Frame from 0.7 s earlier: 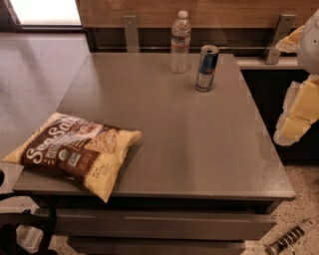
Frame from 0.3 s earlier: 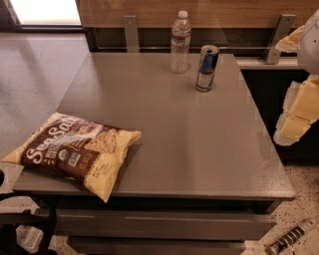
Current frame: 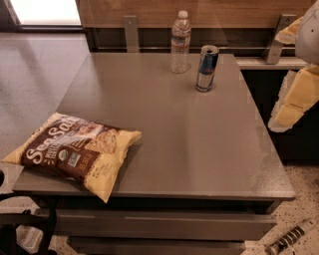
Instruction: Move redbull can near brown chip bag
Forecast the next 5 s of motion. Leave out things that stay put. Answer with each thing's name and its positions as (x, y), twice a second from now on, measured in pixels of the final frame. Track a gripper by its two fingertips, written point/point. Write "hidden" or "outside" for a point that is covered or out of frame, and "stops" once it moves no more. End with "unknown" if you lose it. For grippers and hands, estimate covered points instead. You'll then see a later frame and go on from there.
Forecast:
white gripper with yellow fingers: (274, 127)/(277, 38) (266, 105)/(284, 27) (254, 92)/(281, 26) (239, 83)/(273, 30) (233, 80)/(270, 31) (227, 81)/(263, 38) (219, 81)/(253, 44) (210, 81)/(241, 50) (203, 79)/(229, 55) (199, 76)/(218, 59) (201, 70)/(211, 61)

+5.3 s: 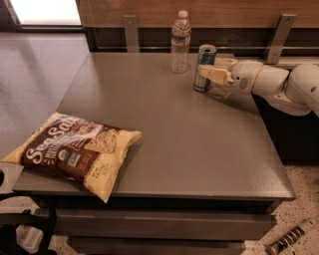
blue and silver Red Bull can: (205, 68) (204, 69) (208, 67) (215, 65) (222, 63) (211, 79) (201, 95) (190, 113) (180, 133) (172, 142) (171, 142)
white gripper with yellow fingers: (200, 70)/(209, 61) (199, 70)/(209, 62) (203, 69)/(213, 60) (210, 67)/(220, 57) (217, 66)/(227, 54) (207, 84)/(216, 70) (197, 102)/(206, 85) (188, 121)/(196, 102) (177, 141)/(186, 122) (168, 152)/(176, 132) (166, 153)/(175, 133)

